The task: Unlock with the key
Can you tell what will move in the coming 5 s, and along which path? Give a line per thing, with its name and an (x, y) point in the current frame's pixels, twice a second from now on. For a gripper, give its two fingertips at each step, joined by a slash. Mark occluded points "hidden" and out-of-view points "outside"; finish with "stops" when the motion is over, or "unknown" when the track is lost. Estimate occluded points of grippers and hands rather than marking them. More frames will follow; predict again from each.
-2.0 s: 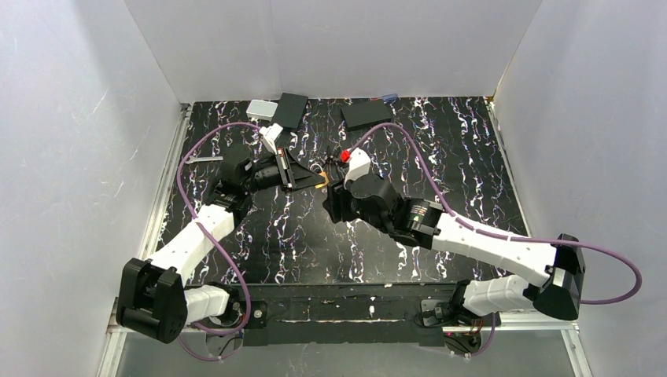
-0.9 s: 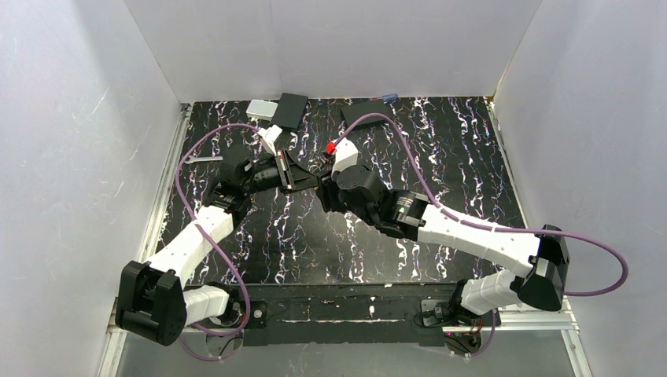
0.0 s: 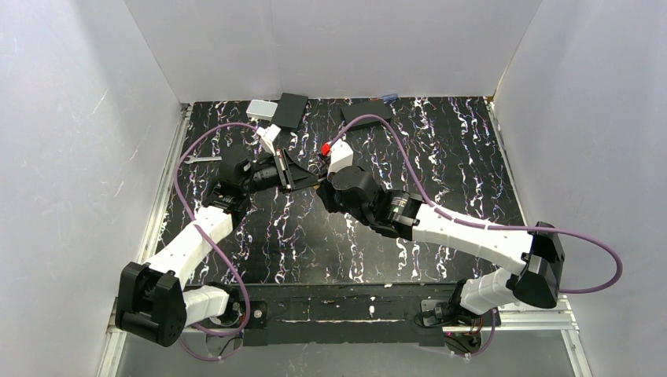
robot's right gripper: (319, 189)/(323, 187) (317, 189)/(321, 187) (317, 190)/(320, 189) (316, 190)/(323, 186) (316, 195)/(327, 183) (317, 198)/(320, 192) (316, 193)/(318, 190) (315, 194)/(316, 191) (317, 196)/(317, 194) stops

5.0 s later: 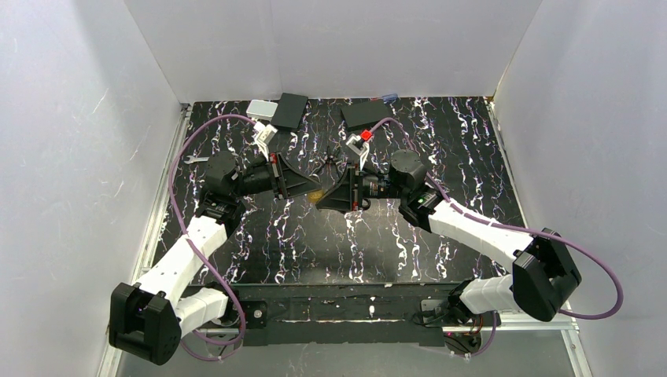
small brass padlock: (315, 194) (314, 194) (313, 196) (324, 198) (325, 199) (317, 197) (309, 198) (310, 200) (311, 203) (309, 205) (325, 216)
robot's left gripper: (319, 188)/(319, 188) (319, 189)/(319, 189) (317, 183)/(319, 192) (311, 184)/(313, 187) (317, 189)/(318, 189) (318, 189)/(319, 189) (306, 186)/(313, 190) (306, 182)/(314, 190) (317, 189)/(322, 193) (322, 193)/(322, 193) (318, 195)/(318, 195)

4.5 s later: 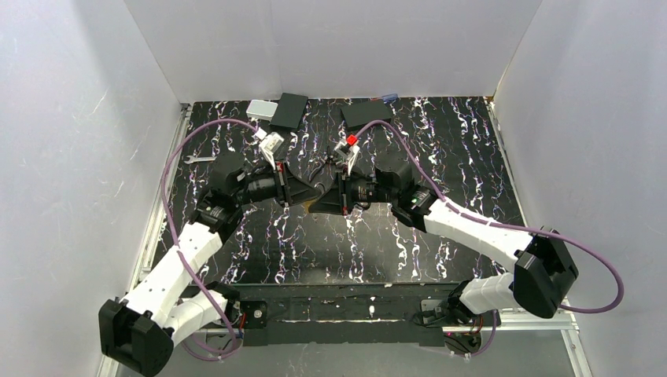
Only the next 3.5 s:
small brass padlock: (308, 205) (325, 215) (341, 226) (356, 235) (353, 229) stops
robot's left gripper: (320, 193)/(320, 193) (315, 189)/(319, 197) (298, 177)/(312, 193) (276, 175)/(299, 185) (275, 175)/(298, 184) (272, 175)/(296, 184) (241, 180)/(272, 187) (233, 182)/(265, 188)
robot's right gripper: (311, 207)/(311, 206) (310, 209)/(310, 209) (346, 213)/(347, 213) (355, 234)/(357, 234) (347, 221)/(363, 227) (366, 213)/(387, 213) (392, 185)/(418, 185) (401, 187)/(428, 191)

